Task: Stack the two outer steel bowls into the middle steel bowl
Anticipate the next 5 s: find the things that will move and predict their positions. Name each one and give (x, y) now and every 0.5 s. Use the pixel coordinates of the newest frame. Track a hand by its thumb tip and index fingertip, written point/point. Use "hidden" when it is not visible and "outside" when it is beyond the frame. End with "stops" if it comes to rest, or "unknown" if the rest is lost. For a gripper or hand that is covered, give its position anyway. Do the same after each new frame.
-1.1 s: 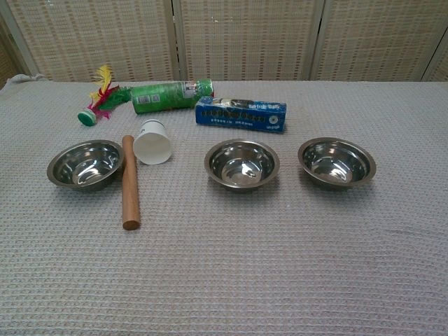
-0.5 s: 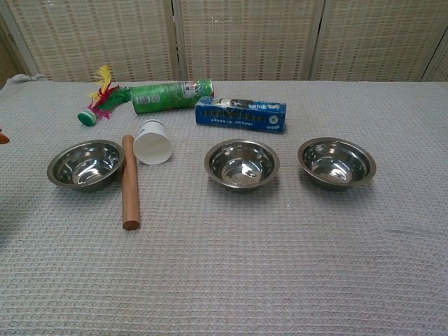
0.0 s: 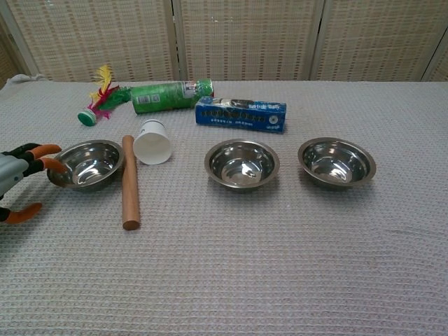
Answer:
steel bowl: (87, 166) (90, 165) (106, 136) (188, 129) (234, 152) (240, 164) stops
steel bowl: (337, 164) (337, 164) (337, 164) (337, 164) (337, 164) (337, 164) (337, 164) (337, 164) (334, 156) (275, 137) (239, 162)
left robot hand: (41, 205)/(66, 169) (71, 182)/(74, 170) (85, 150)/(87, 139) (165, 142)/(169, 128) (211, 164)/(215, 151) (207, 183)/(234, 129) (108, 177)/(134, 122) (40, 165)/(63, 110) (30, 160)/(53, 104) (8, 147)/(28, 90) outside
right robot hand: outside outside outside outside outside outside outside (365, 209)/(341, 181) (345, 185)/(343, 177) (288, 166)/(286, 158) (274, 179)/(242, 149)

